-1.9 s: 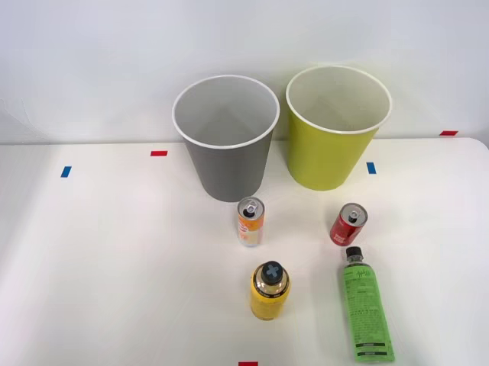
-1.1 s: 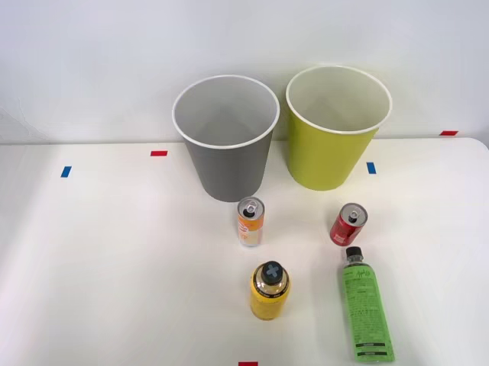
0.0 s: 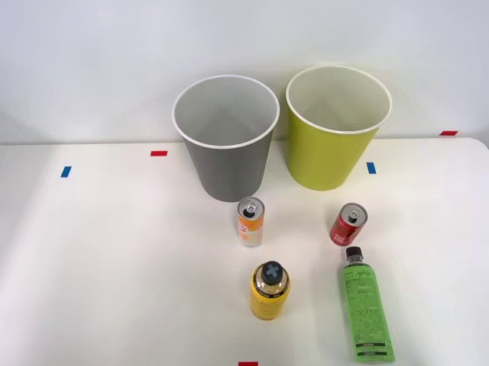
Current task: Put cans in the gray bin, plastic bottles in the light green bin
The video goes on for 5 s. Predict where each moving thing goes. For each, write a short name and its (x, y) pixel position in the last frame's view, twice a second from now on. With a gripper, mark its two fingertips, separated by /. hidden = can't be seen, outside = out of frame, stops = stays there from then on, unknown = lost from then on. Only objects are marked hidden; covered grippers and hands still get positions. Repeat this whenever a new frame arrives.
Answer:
robot's right gripper: outside outside outside outside outside outside outside (416, 353)/(480, 343) (400, 335)/(462, 328) (390, 322)/(453, 321) (373, 306)/(429, 315)

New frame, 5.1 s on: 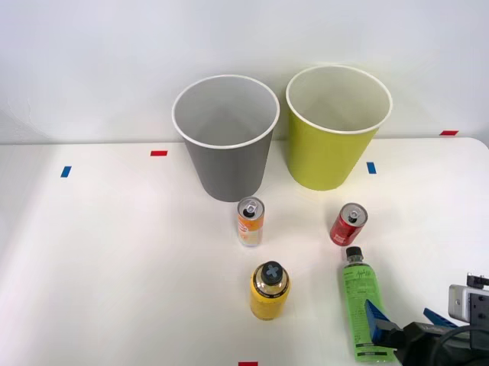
green plastic bottle with black cap: (365, 309) (365, 309) (365, 309) (365, 309) (365, 309) (365, 309) (365, 309) (365, 309) (373, 310) (383, 311) (379, 305)
robot's right gripper: (371, 304)/(426, 313) (369, 297)/(425, 308) (358, 296)/(415, 307) (353, 296)/(411, 304) (348, 291)/(403, 298) (347, 298)/(401, 302) (342, 294)/(395, 300) (341, 292)/(393, 299) (347, 292)/(399, 297) (366, 294)/(387, 295) (372, 294)/(381, 294)

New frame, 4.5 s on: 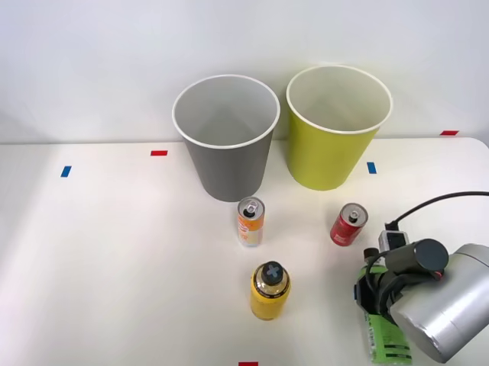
green plastic bottle with black cap: (383, 311) (379, 306) (376, 300) (368, 278) (356, 245) (347, 194) (340, 121) (335, 55) (341, 35) (347, 24) (349, 30)
robot's right gripper: (364, 294)/(388, 296) (372, 294)/(382, 295) (368, 289)/(379, 289) (352, 252)/(362, 252) (350, 230)/(360, 229) (333, 172)/(343, 172) (333, 88)/(343, 91) (330, 26)/(340, 30) (341, 5)/(350, 10) (340, 2)/(350, 5) (343, 14)/(353, 15)

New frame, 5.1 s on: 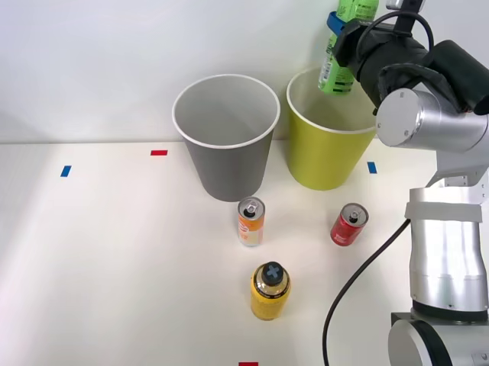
green plastic bottle with black cap: (349, 33) (337, 81) (325, 129) (334, 137) stops
robot's right gripper: (342, 14)/(353, 16) (321, 11)/(371, 19) (318, 13)/(367, 21) (346, 35)/(393, 44) (369, 87)/(418, 94) (396, 142)/(448, 150) (413, 182)/(465, 194) (423, 215)/(480, 227) (426, 230)/outside (420, 237)/(485, 250) (403, 263)/(466, 272)

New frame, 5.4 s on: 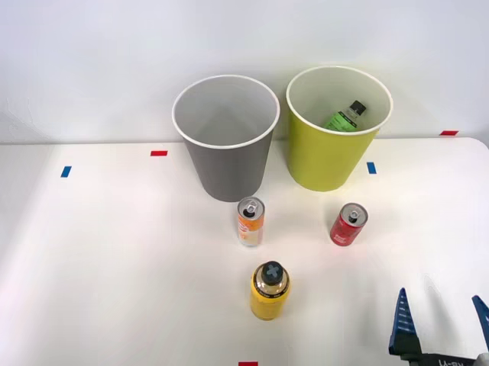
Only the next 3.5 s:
robot's right gripper: (407, 294)/(474, 301) (415, 328)/(487, 338) (387, 349)/(455, 355) (386, 356)/(455, 361) stops

